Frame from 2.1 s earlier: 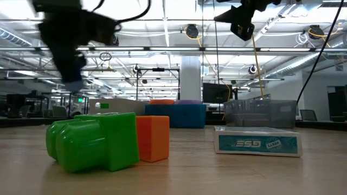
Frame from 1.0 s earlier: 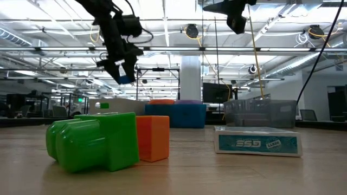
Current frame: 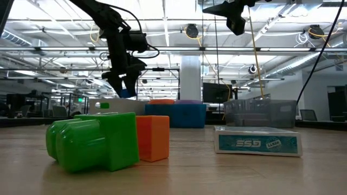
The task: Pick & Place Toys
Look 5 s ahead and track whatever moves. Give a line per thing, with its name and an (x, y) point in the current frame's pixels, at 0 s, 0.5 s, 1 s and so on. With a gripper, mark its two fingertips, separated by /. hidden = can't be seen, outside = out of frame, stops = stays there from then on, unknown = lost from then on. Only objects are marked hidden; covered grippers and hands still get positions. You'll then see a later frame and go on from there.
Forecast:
green block: (93, 142) (93, 142) (93, 142) (93, 142) (93, 142) (93, 142) (93, 142) (93, 142) (93, 142) (90, 142) (86, 142)
robot's left gripper: (122, 97)/(132, 96) (121, 97)/(133, 96) (124, 90)/(136, 84) (143, 51)/(149, 31) (145, 22)/outside (145, 81)/(169, 60) (147, 108)/(170, 101) (146, 107)/(166, 102) (145, 122)/(167, 120) (134, 132)/(155, 135) (131, 134)/(146, 135)
robot's right gripper: outside/(203, 7) outside/(203, 7) outside/(203, 7) outside/(201, 10) outside/(204, 0) outside outside outside/(245, 10) outside/(244, 8) stops

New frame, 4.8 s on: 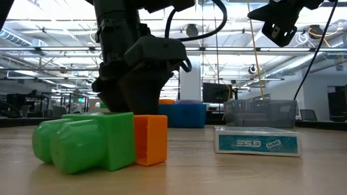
yellow block: hidden (145, 91) (134, 74) (122, 56) (123, 81) (117, 94) hidden hidden hidden hidden hidden
robot's left gripper: (128, 134)/(146, 136) (149, 104)/(157, 101) (137, 46)/(145, 42) (126, 55)/(133, 53) (125, 81)/(132, 83) (120, 94)/(127, 95) (118, 97)/(127, 99) (124, 82)/(136, 82) (148, 25)/(155, 11) outside outside
robot's right gripper: outside/(244, 7) outside/(244, 7) outside/(244, 6) outside/(239, 10) (230, 0)/(229, 20) (228, 2)/(228, 22) (227, 4)/(227, 23) (227, 2)/(227, 22) outside/(221, 6) outside outside

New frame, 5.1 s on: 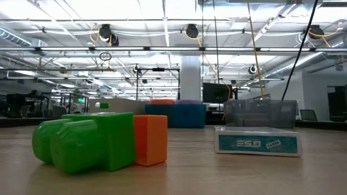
robot's right gripper: outside outside outside outside outside outside/(318, 68) outside outside outside outside outside

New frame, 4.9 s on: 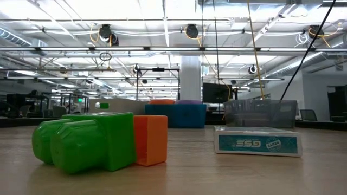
red block: hidden hidden (119, 33) (124, 55) (133, 86) (137, 101) hidden hidden hidden hidden hidden
robot's left gripper: outside outside (126, 20)/(133, 15) (114, 63)/(121, 63) (122, 88)/(128, 88) (125, 94)/(130, 94) (129, 74)/(134, 71) (122, 15)/(122, 5) outside outside outside

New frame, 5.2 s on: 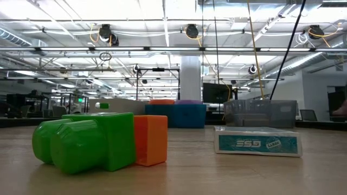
teal and white card box: (258, 141) (258, 141) (258, 141) (252, 139) (234, 129) stops
robot's right gripper: outside outside (234, 60)/(237, 78) (255, 110)/(251, 114) (242, 105)/(236, 100) (220, 37)/(227, 43) (178, 17)/(189, 31) outside outside (168, 25)/(182, 31) (178, 62)/(193, 63)

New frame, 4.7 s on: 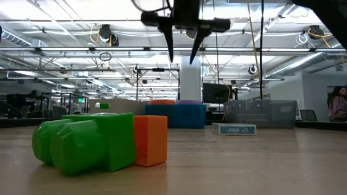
teal and white card box: (234, 129) (234, 129) (234, 129) (234, 129) (234, 129) (235, 129) (236, 129) (235, 129) (234, 128) (228, 128) (224, 128)
robot's right gripper: (180, 51)/(195, 53) (184, 62)/(199, 62) (184, 68)/(209, 67) (209, 92)/(245, 81) (216, 102)/(250, 89) (220, 120)/(254, 107) (215, 125)/(253, 122) (220, 117)/(251, 120) (218, 117)/(242, 120) (215, 116)/(239, 119) (206, 115)/(236, 120)

